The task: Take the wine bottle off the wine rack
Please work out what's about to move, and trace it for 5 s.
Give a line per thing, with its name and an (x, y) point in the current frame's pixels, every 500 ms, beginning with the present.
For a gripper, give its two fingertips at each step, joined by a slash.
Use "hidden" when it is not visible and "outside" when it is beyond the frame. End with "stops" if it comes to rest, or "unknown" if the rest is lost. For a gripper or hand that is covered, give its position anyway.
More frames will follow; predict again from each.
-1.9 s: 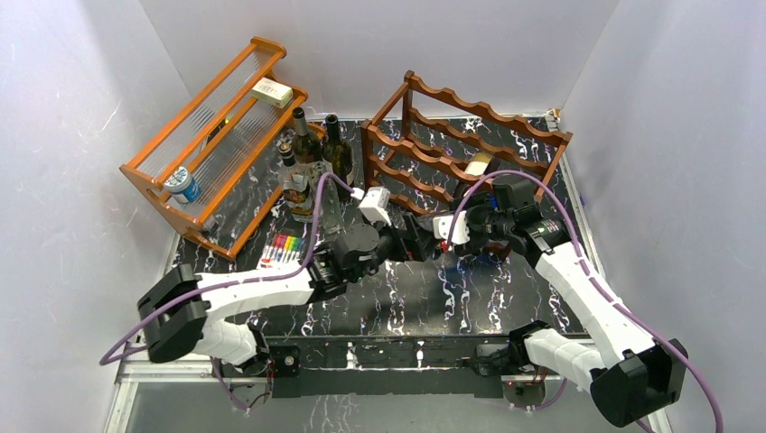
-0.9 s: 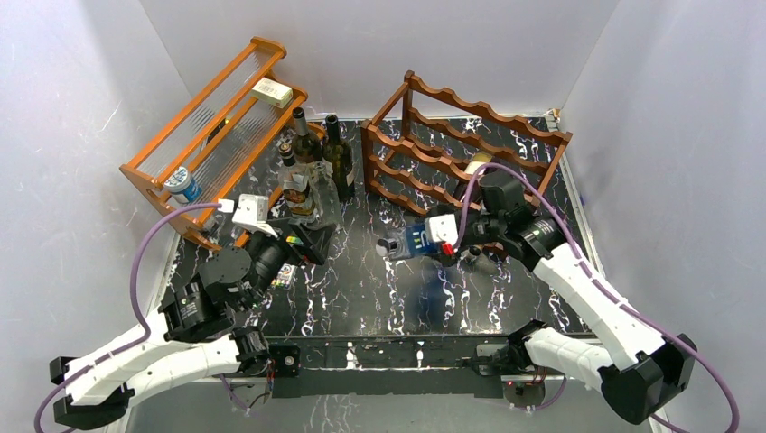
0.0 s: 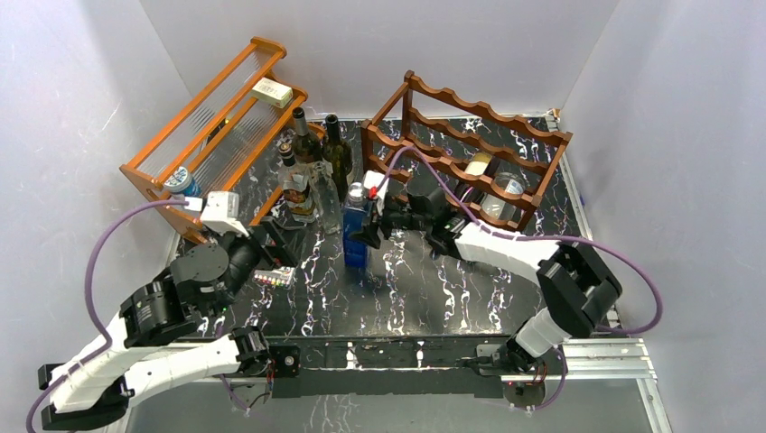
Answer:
blue square bottle: (356, 228) (354, 202) (352, 186) (354, 177) (356, 172) stops
robot's left gripper: (270, 226)/(307, 226) (253, 235)/(288, 233) (247, 239)/(281, 236) (251, 235)/(285, 233) (262, 232)/(298, 231) (272, 231)/(309, 233) (295, 239)/(331, 244) (288, 245)/(322, 249) (283, 247)/(318, 252) (283, 247)/(318, 252) (301, 244)/(337, 251)
robot's right gripper: (348, 232)/(356, 210) (343, 196)/(358, 177) (338, 179)/(355, 162) (339, 176)/(359, 157) (341, 165)/(366, 141) (408, 223)/(420, 181) (461, 269)/(452, 237) (454, 261)/(438, 238) (448, 247)/(435, 232) (443, 244)/(434, 233) (437, 246)/(428, 236)

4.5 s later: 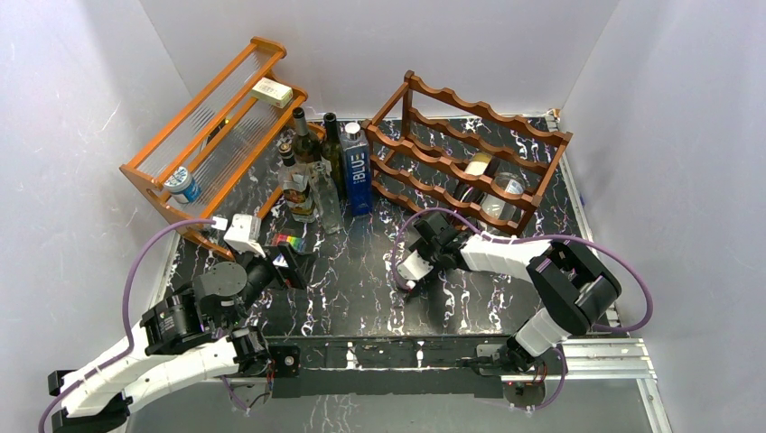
dark wine bottle with gold cap: (466, 194) (464, 196) (463, 198) (453, 214) (442, 231) (434, 243) (421, 255) (408, 256) (394, 250) (379, 237) (367, 222)
robot's left gripper: (282, 247)/(317, 252) (291, 247)/(326, 252) (338, 222)/(374, 235) (371, 206)/(403, 219) (354, 202)/(387, 214) (340, 202)/(374, 213) (332, 203)/(367, 213) (313, 205)/(350, 213) (274, 205)/(311, 210) (269, 210)/(305, 214) (267, 213)/(302, 217)
robot's right gripper: (445, 244)/(435, 232) (439, 245)/(430, 236) (435, 248)/(427, 238) (420, 259)/(412, 250) (410, 283)/(401, 275) (400, 298)/(391, 289) (379, 310)/(370, 300) (360, 298)/(353, 287) (346, 249)/(347, 235) (321, 216)/(324, 201) (312, 188)/(318, 174)

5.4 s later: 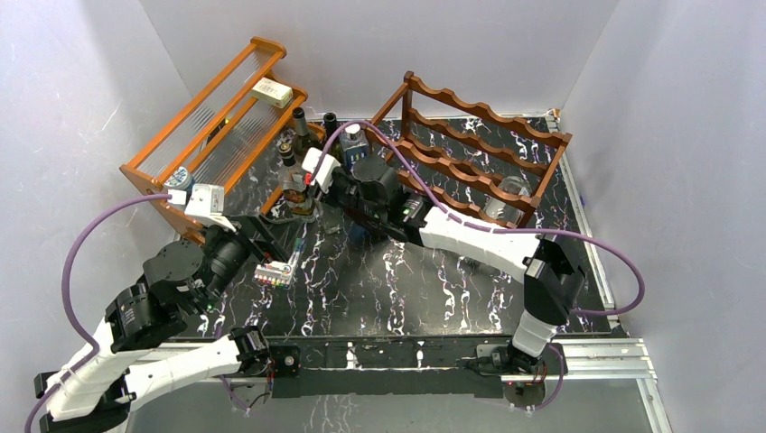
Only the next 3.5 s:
robot's left gripper: (267, 214)/(302, 217) (274, 214)/(310, 218) (278, 213)/(313, 218) (282, 213)/(318, 217) (292, 212)/(328, 217) (302, 219)/(339, 225) (314, 167)/(357, 174) (236, 81)/(290, 81)
robot's right gripper: (310, 184)/(316, 171) (310, 169)/(318, 157) (317, 157)/(326, 147) (344, 167)/(355, 157) (340, 169)/(369, 143) (386, 229)/(411, 200) (413, 156)/(454, 142) (509, 86)/(557, 93)

